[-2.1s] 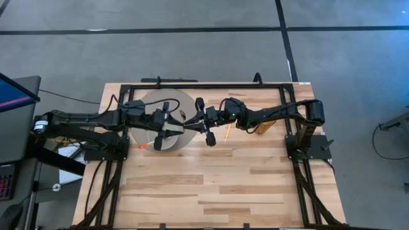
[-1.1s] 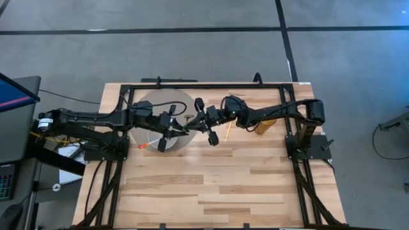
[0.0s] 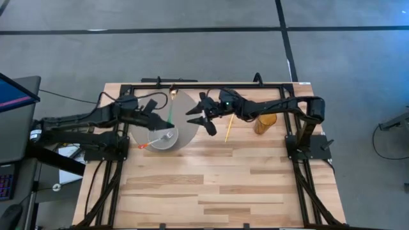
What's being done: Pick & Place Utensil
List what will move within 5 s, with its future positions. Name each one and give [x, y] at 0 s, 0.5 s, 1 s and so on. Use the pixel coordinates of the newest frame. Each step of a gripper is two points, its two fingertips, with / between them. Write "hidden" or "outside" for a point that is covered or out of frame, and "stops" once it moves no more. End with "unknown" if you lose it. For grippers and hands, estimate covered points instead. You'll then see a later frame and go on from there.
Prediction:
green-handled spoon: [171, 106] [166, 117] [161, 128] [157, 139] stops
amber cup: [265, 121] [265, 121] [265, 121] [265, 121] [265, 121] [265, 121] [265, 121] [265, 121] [265, 121] [264, 121] [252, 117]
robot's left gripper: [174, 126]/[174, 126] [154, 163]/[155, 163] [143, 164]/[143, 164] [150, 154]/[150, 154] [150, 157]/[152, 156] [155, 151]/[156, 150] [172, 111]/[173, 112] [171, 104]/[171, 106] stops
robot's right gripper: [187, 122]/[185, 115] [188, 120]/[186, 113] [188, 122]/[186, 115] [188, 122]/[186, 115] [188, 122]/[186, 115] [191, 121]/[190, 114] [208, 125]/[208, 119] [238, 118]/[242, 115] [256, 117]/[261, 114] [255, 124]/[260, 121] [252, 119]/[252, 118]

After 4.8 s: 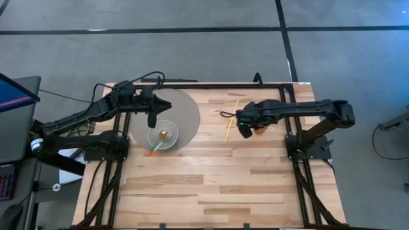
amber cup: [264, 121] [235, 112] [206, 104] [188, 100] [184, 102] [181, 102] stops
robot's right gripper: [256, 122]/[257, 121] [221, 109]/[221, 109] [190, 106]/[190, 105] [186, 104]/[186, 104] [185, 107]/[186, 105] [180, 106]/[181, 101] [197, 105]/[198, 100] [221, 111]/[224, 107] [237, 103]/[241, 99] [230, 111]/[234, 110] [232, 113]/[236, 112]

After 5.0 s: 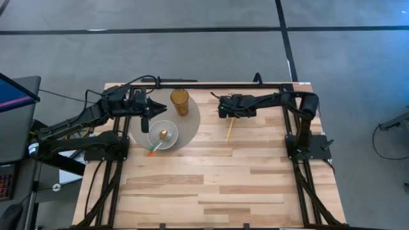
yellow straw: [232, 121] [231, 120] [229, 118] [212, 98] [196, 78] [182, 77] [178, 83] [174, 89] [172, 93] stops
robot's left gripper: [166, 106]/[166, 109] [166, 106]/[166, 109] [166, 106]/[166, 109] [166, 106]/[166, 108] [166, 104]/[167, 106] [166, 104]/[167, 106] [166, 104]/[167, 106] [166, 104]/[167, 106] [166, 104]/[167, 106] [164, 104]/[165, 106] [139, 110]/[139, 113]
robot's right gripper: [232, 113]/[236, 112] [230, 110]/[234, 109] [224, 108]/[225, 108] [211, 92]/[212, 92] [195, 73]/[195, 73] [174, 71]/[175, 71] [167, 77]/[168, 76] [167, 81]/[168, 78] [164, 84]/[168, 77] [193, 98]/[194, 90] [235, 113]/[236, 104]

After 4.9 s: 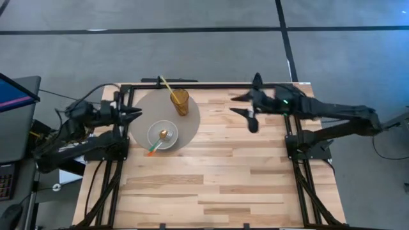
robot's left gripper: [143, 109]/[143, 112] [148, 117]/[148, 119] [156, 120]/[156, 123] [156, 120]/[156, 123] [156, 120]/[156, 123] [158, 121]/[158, 123] [157, 125]/[157, 127] [159, 121]/[159, 123] [161, 129]/[162, 131] stops
robot's right gripper: [228, 109]/[229, 100] [253, 118]/[254, 110] [254, 127]/[254, 120] [256, 127]/[257, 119] [258, 129]/[258, 121] [256, 125]/[257, 119] [255, 129]/[256, 123] stops

